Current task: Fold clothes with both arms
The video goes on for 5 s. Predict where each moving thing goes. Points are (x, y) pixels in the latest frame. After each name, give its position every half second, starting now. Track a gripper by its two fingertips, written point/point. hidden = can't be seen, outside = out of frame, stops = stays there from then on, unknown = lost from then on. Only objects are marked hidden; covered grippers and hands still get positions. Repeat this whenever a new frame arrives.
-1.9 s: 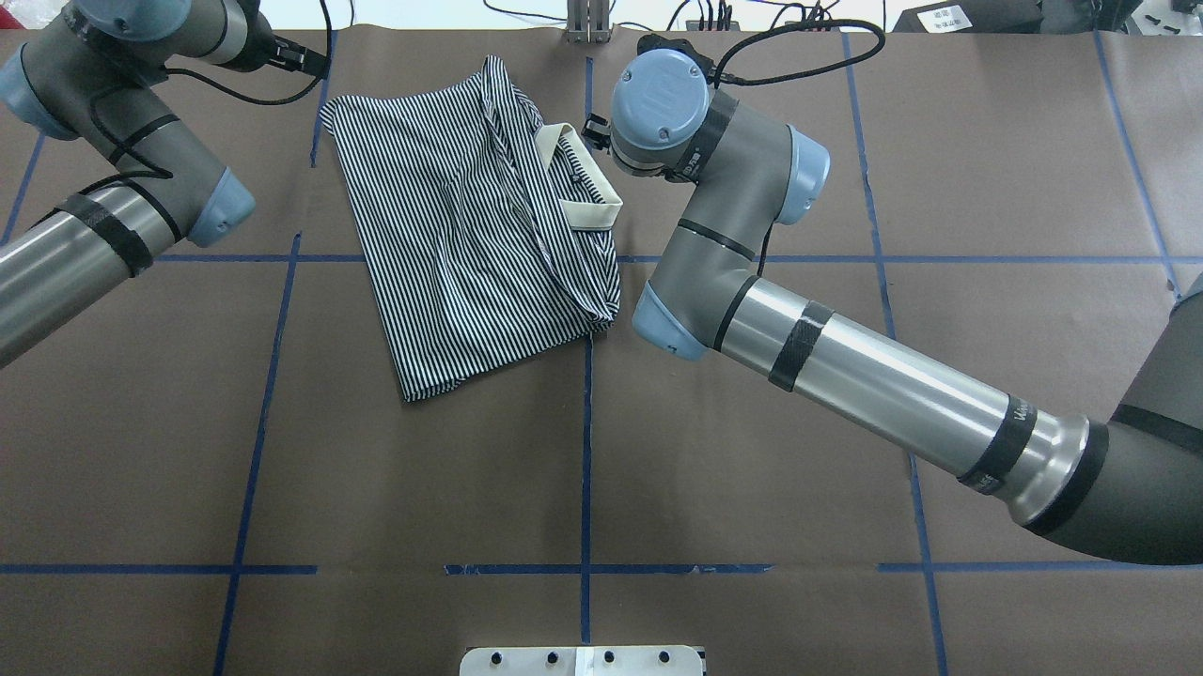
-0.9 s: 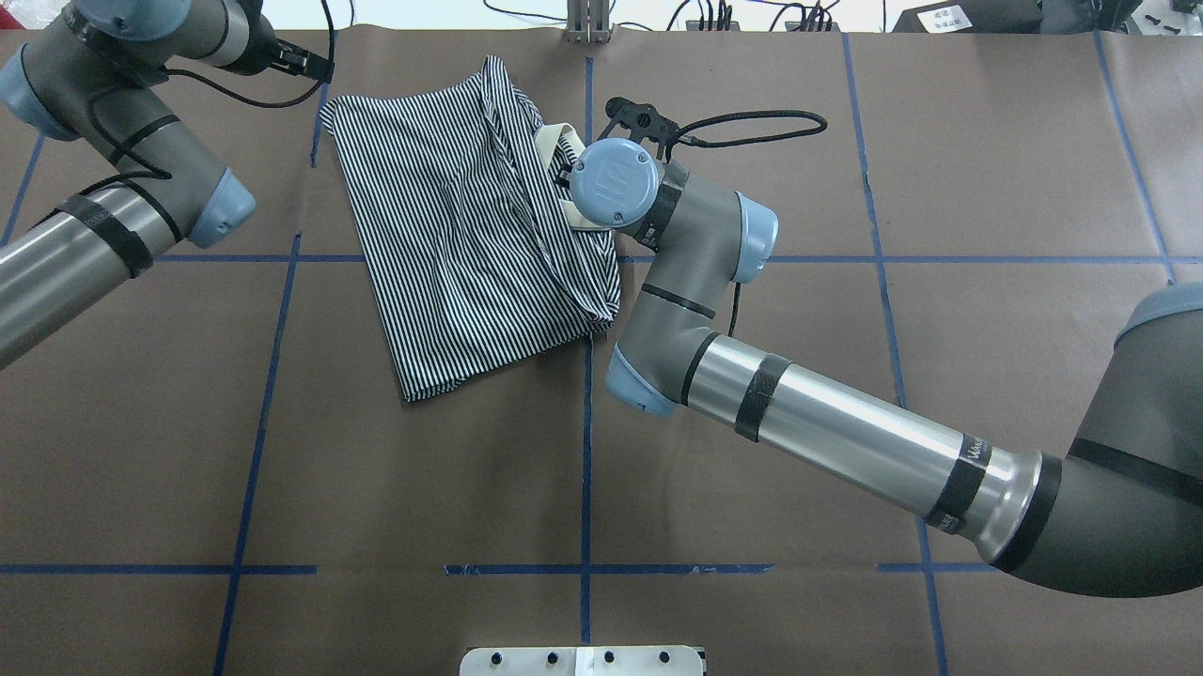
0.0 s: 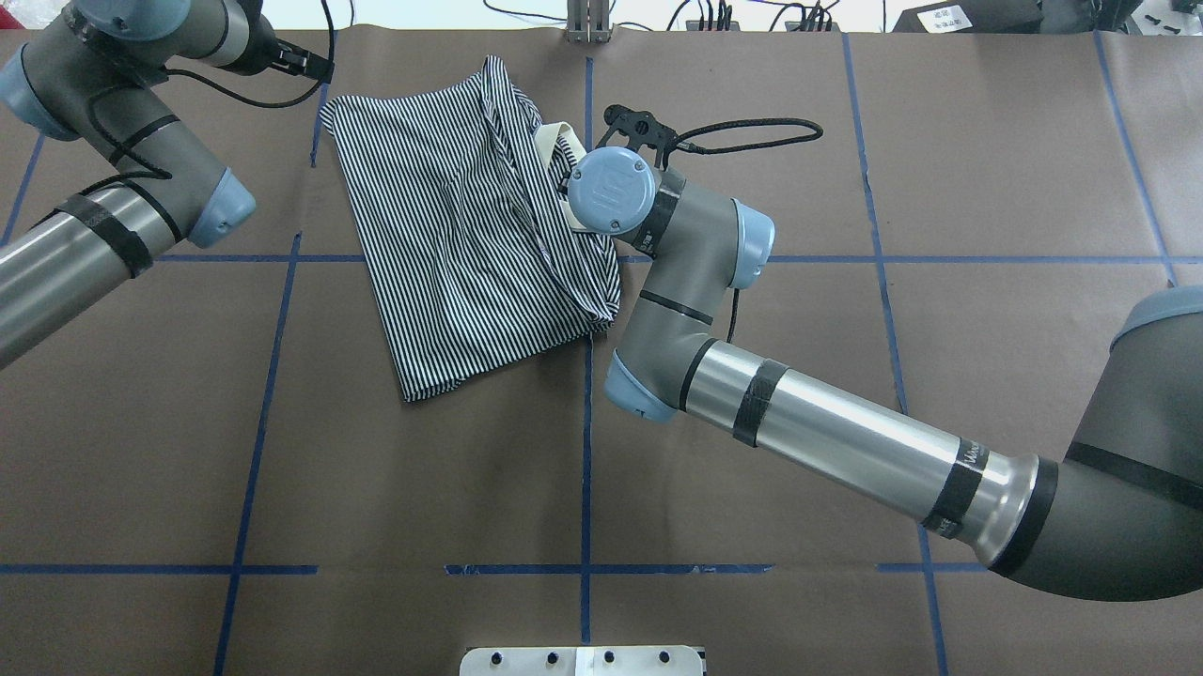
striped shirt with cream collar: (474, 229) (474, 229) (516, 244) (559, 268) stops
robot's right gripper: (602, 202)/(618, 209) (607, 204)/(609, 205) (651, 245)/(653, 246) (703, 300)/(705, 301) (685, 303)/(719, 310) (648, 356)/(720, 352) (633, 412)/(689, 392) (637, 417)/(682, 398) (634, 413)/(663, 402) (644, 414)/(644, 414) (652, 407)/(652, 407)

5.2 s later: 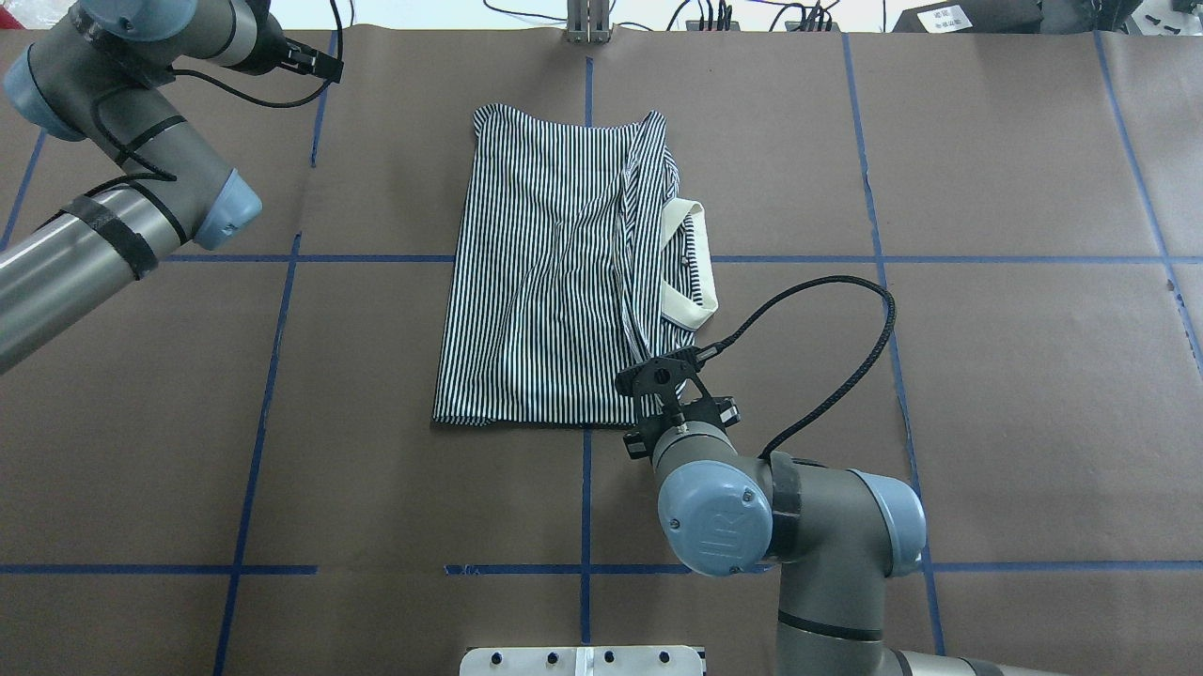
robot's left gripper: (272, 52)/(335, 74) (274, 53)/(336, 75) (278, 55)/(340, 76) (325, 104)/(385, 118) (390, 227)/(449, 220) (439, 362)/(487, 341) (460, 416)/(497, 397) (456, 425)/(493, 407) (460, 430)/(497, 412) (465, 432)/(498, 416) (470, 433)/(499, 419)
robot's right gripper: (673, 407)/(674, 407) (719, 427)/(722, 426) (687, 420)/(738, 408) (660, 369)/(735, 367) (664, 332)/(732, 358) (684, 291)/(748, 329) stops

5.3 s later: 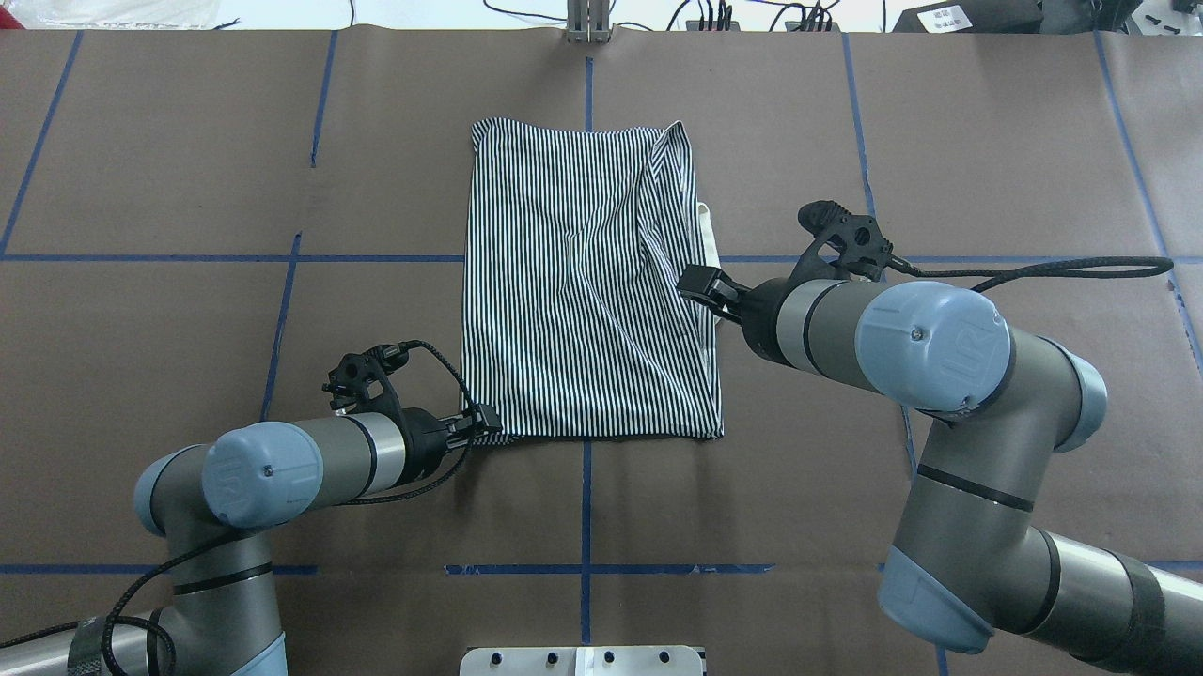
robot's right gripper: (688, 290)/(751, 328) (689, 291)/(752, 329) (690, 295)/(751, 334) (687, 332)/(737, 370) (653, 360)/(696, 396) (651, 373)/(692, 410) (652, 386)/(693, 422) (653, 394)/(692, 428) (656, 398)/(688, 426) (660, 402)/(675, 417) (665, 407)/(667, 410)

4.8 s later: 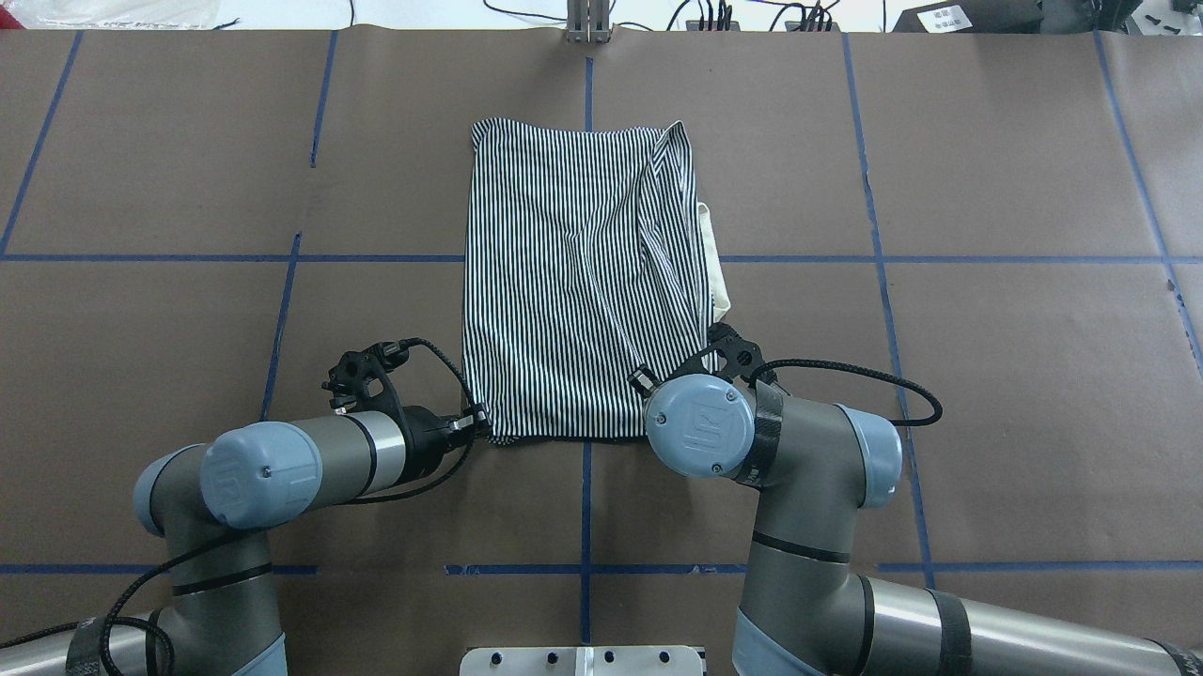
striped shirt with cream collar: (586, 285) (586, 291) (579, 331) (576, 333) (579, 311) (579, 300) stops
robot's left gripper: (488, 425)/(490, 424) (494, 424)/(496, 423) (482, 437)/(484, 436) (479, 404)/(481, 403) (471, 290)/(473, 289) (471, 232)/(473, 231) (470, 228)/(471, 227) (459, 233)/(472, 229) (409, 212)/(466, 210) (383, 201)/(447, 203) (383, 201)/(447, 203)
robot's right gripper: (666, 408)/(668, 410) (660, 403)/(662, 405) (675, 414)/(677, 417) (682, 407)/(684, 410) (660, 300)/(662, 302) (640, 231)/(642, 233) (636, 221)/(638, 223) (637, 222)/(639, 224) (602, 198)/(637, 224) (568, 243)/(632, 263) (583, 255)/(647, 263)

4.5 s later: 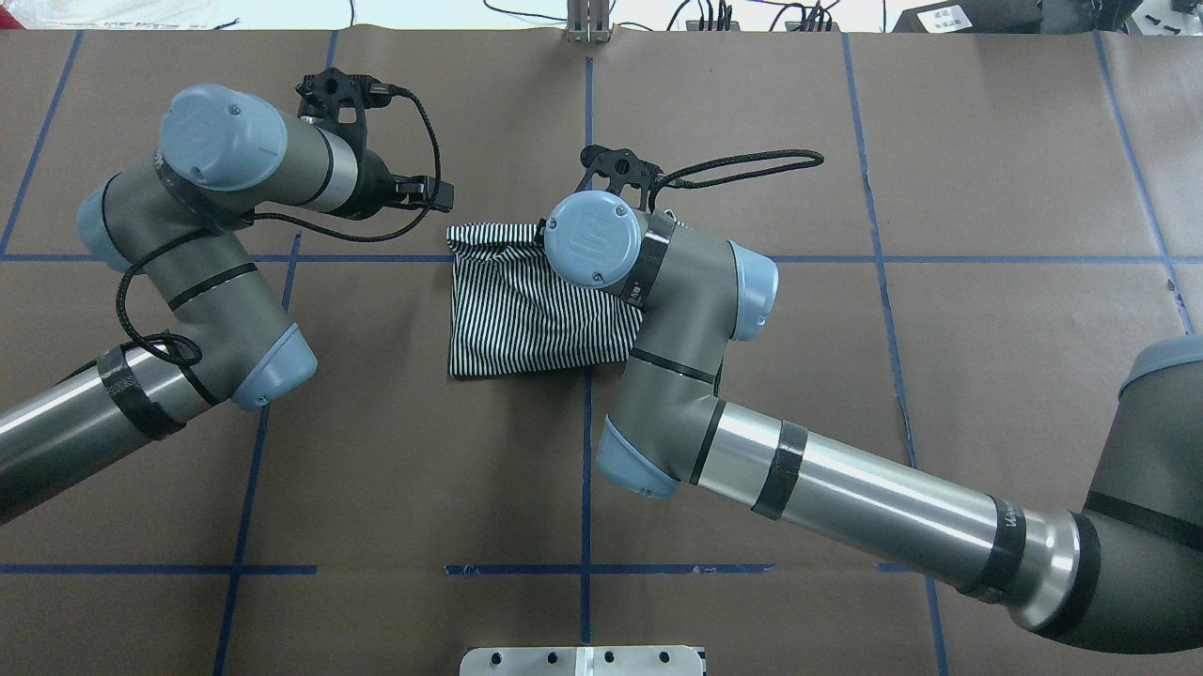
robot's left gripper: (383, 201)/(447, 203) (383, 201)/(447, 203) (383, 203)/(447, 204) (384, 207)/(448, 209) (422, 241)/(487, 243) (447, 264)/(511, 265) (445, 253)/(508, 253) (414, 195)/(477, 196) (377, 136)/(440, 142) (360, 107)/(422, 119) (353, 111)/(413, 124)
robot's right gripper: (568, 239)/(631, 261) (582, 256)/(646, 264) (607, 215)/(670, 223) (630, 127)/(693, 142) (640, 98)/(705, 115) (649, 102)/(714, 120) (650, 103)/(715, 121) (650, 105)/(716, 122) (633, 116)/(699, 134) (612, 185)/(682, 201) (622, 263)/(691, 276)

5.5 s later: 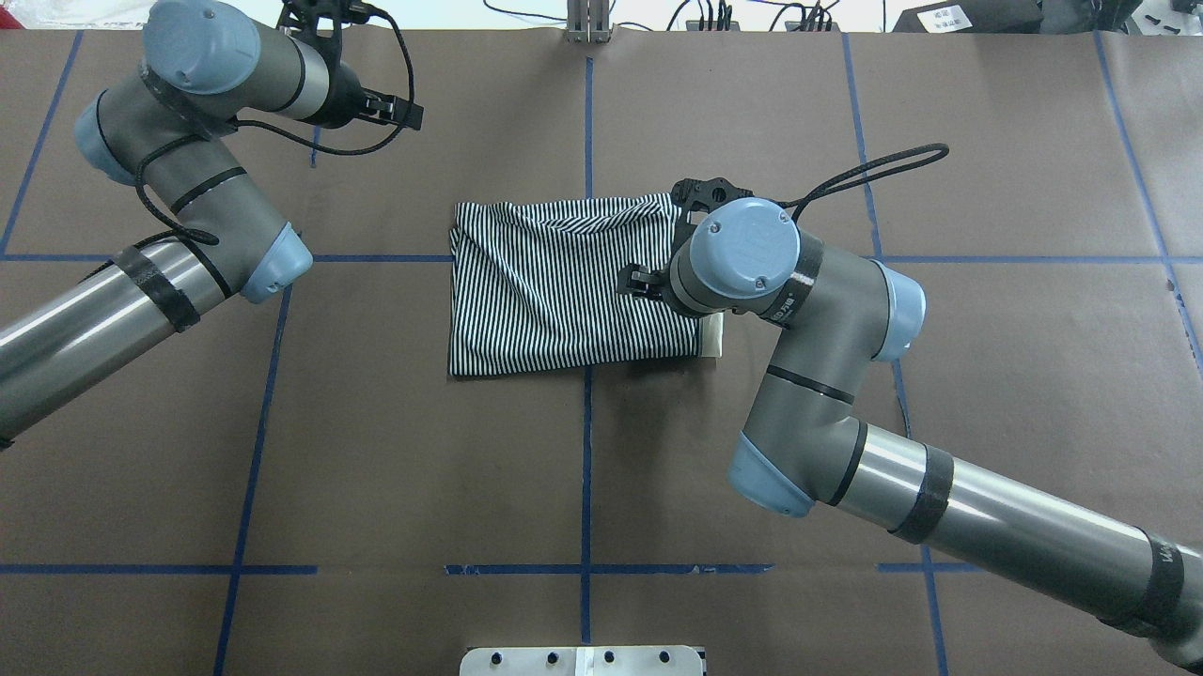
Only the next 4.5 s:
robot's left gripper: (358, 109)/(418, 122) (358, 109)/(417, 123) (347, 117)/(407, 131) (282, 131)/(342, 153) (60, 97)/(119, 137) outside outside outside outside outside
robot's right gripper: (638, 291)/(704, 302) (642, 311)/(708, 321) (649, 283)/(716, 294) (776, 190)/(850, 190) (1069, 162)/(1142, 142) outside outside outside outside outside

